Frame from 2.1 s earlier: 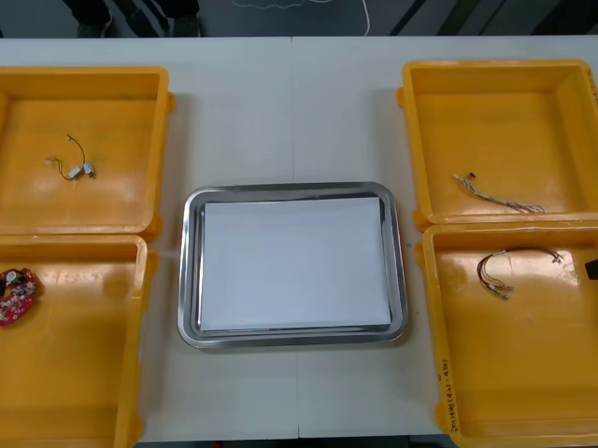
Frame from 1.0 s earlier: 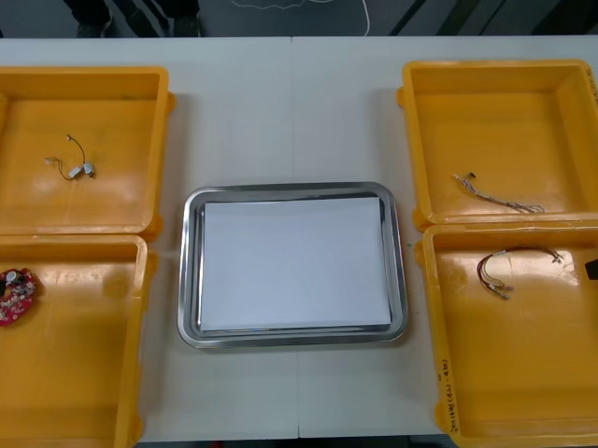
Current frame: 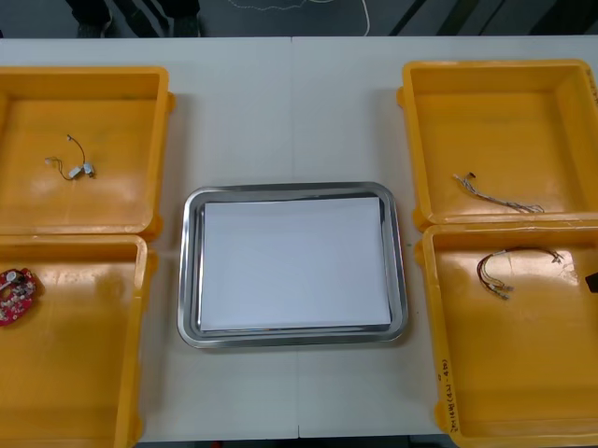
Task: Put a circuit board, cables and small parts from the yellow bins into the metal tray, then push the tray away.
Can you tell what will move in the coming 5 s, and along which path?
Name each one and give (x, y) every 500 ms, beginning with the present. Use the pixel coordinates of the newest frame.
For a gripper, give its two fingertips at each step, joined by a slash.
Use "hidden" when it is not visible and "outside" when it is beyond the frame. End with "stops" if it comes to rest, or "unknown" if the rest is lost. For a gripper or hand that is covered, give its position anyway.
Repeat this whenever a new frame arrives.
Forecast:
round red circuit board: (7, 298) (7, 298) (7, 298) (7, 298) (7, 298) (7, 298) (7, 298) (6, 299) (5, 303) (8, 311) (16, 326)
red, black and yellow wire harness: (512, 268) (512, 268) (512, 268) (512, 268) (512, 268) (512, 268) (512, 268) (512, 267) (523, 277) (540, 295) (554, 319)
right gripper: (587, 280)/(596, 268) (557, 284)/(575, 267) (528, 289)/(551, 265) (503, 293)/(531, 265) (497, 296)/(524, 268) (491, 300)/(518, 271) (488, 301)/(514, 273) (493, 293)/(507, 279) (511, 300)/(518, 293) (532, 319)/(539, 313) (544, 341)/(550, 335)

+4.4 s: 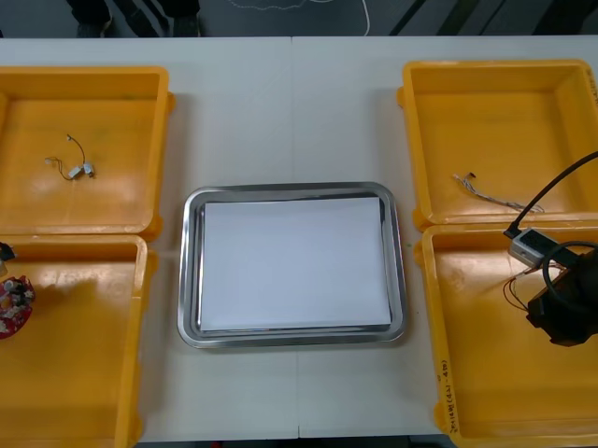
round red circuit board: (6, 307) (14, 322) (22, 336) (31, 348) (39, 351) stops
red, black and yellow wire harness: (536, 288) (550, 312) (564, 336) (570, 354) (560, 361) stops
left gripper: outside outside outside (9, 362)/(2, 354) (19, 368)/(8, 358) (19, 378)/(3, 355) (14, 384)/(0, 353) outside outside (12, 310)/(0, 331) (33, 311)/(0, 336)
right gripper: (529, 314)/(535, 307) (541, 335)/(547, 329) (553, 357)/(559, 350) (558, 370)/(569, 359) (552, 363)/(576, 341) (569, 340)/(596, 319) (573, 333)/(595, 312) (574, 330)/(586, 303) (568, 334)/(574, 308) (557, 345)/(561, 318) (558, 354)/(562, 326)

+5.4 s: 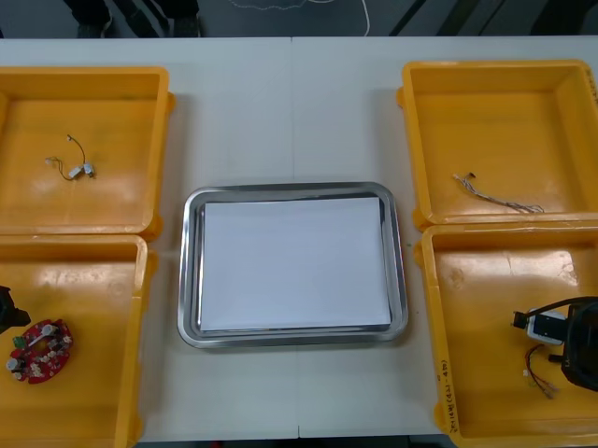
round red circuit board: (40, 351) (40, 351) (40, 351) (40, 351) (38, 353) (35, 356) (33, 356) (20, 353) (3, 337) (16, 286) (66, 253)
red, black and yellow wire harness: (560, 361) (559, 361) (554, 348) (548, 343) (551, 326) (553, 309) (542, 293) (514, 281) (492, 272) (483, 263) (463, 255)
left gripper: (29, 322)/(0, 345) (29, 322)/(0, 346) (36, 329)/(3, 349) (33, 334)/(17, 344) (31, 337)/(16, 346) (30, 339)/(16, 348) (28, 339)/(15, 347) (26, 336)/(14, 344) outside outside (57, 231)/(45, 241)
right gripper: (549, 358)/(555, 331) (544, 355)/(548, 335) (548, 341)/(550, 333) (540, 332)/(542, 326) (548, 315)/(551, 309) (555, 297)/(560, 291) (546, 277)/(551, 271) (519, 256)/(523, 249) (498, 241)/(502, 233) (488, 231)/(491, 224) (470, 224)/(472, 217)

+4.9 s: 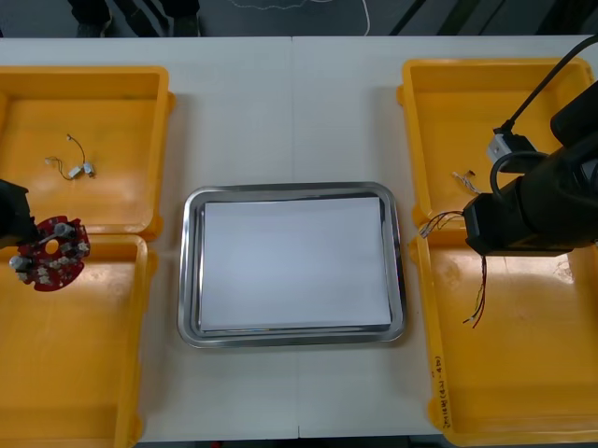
round red circuit board: (51, 254) (126, 250) (192, 250) (212, 267) (221, 284) (230, 293) (232, 296) (234, 301) (237, 304) stops
left gripper: (41, 232)/(29, 242) (121, 228)/(108, 237) (192, 227)/(179, 235) (216, 243)/(203, 250) (227, 262)/(213, 266) (237, 271)/(223, 274) (239, 275)/(225, 278) (242, 279)/(228, 282) (245, 283)/(230, 285) (253, 284)/(222, 286) (249, 274)/(210, 275)

